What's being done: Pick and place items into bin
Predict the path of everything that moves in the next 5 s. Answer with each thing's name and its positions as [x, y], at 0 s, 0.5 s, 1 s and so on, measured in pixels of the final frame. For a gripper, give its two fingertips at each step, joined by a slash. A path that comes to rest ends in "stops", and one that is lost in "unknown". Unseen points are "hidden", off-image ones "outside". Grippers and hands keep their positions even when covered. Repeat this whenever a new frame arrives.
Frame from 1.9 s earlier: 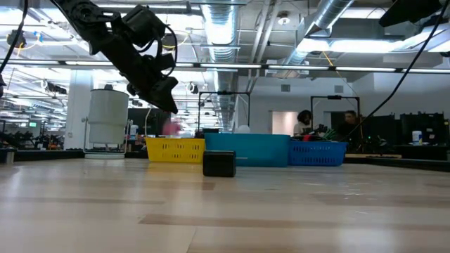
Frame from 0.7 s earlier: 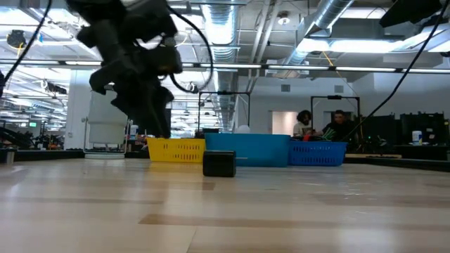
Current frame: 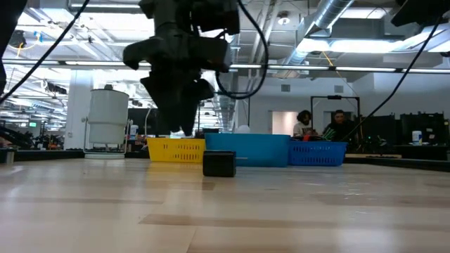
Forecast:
black rectangular block: [219, 164] [219, 164] [219, 164] [219, 164] [219, 164] [219, 164] [219, 164] [219, 164] [219, 164] [219, 164] [208, 160]
robot's left gripper: [188, 134]/[176, 130] [199, 136]/[187, 130] [222, 121]/[213, 115] [226, 118]/[218, 111] [230, 124]/[221, 116] [223, 153]/[212, 149] [230, 155]/[221, 152] [230, 155]/[223, 152] [230, 159]/[223, 157] [222, 176]/[213, 176] [218, 176]/[213, 177]
robot's right gripper: [419, 3]/[394, 24] [425, 7]/[398, 27] [429, 8]/[400, 28] [430, 8]/[401, 28] [436, 7]/[405, 29] [439, 11]/[408, 33] [441, 11]/[409, 33] stops

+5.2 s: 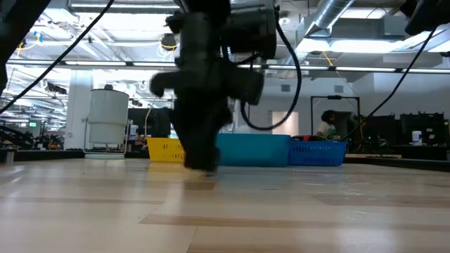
black rectangular block: [201, 158] [198, 99] [188, 104] [178, 115] hidden hidden hidden hidden hidden hidden hidden
robot's left gripper: [208, 169]/[202, 169] [199, 107]/[197, 108] [185, 108]/[186, 110] [173, 124]/[175, 126] [177, 115]/[181, 115] [184, 42]/[185, 33] [149, 55]/[143, 45] [140, 73]/[131, 64] [130, 106]/[121, 98] [116, 121]/[108, 115] [121, 89]/[113, 81]
robot's right gripper: [442, 9]/[410, 32] [442, 9]/[410, 32] [442, 9]/[410, 32] [448, 9]/[414, 33] [447, 16]/[414, 37] outside/[382, 9] outside outside/[415, 34] [443, 17]/[403, 39] stops

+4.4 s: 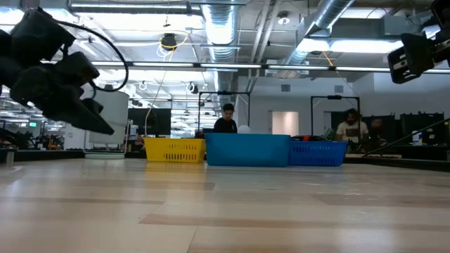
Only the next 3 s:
robot's left gripper: [111, 133]/[103, 129] [121, 90]/[113, 81] stops

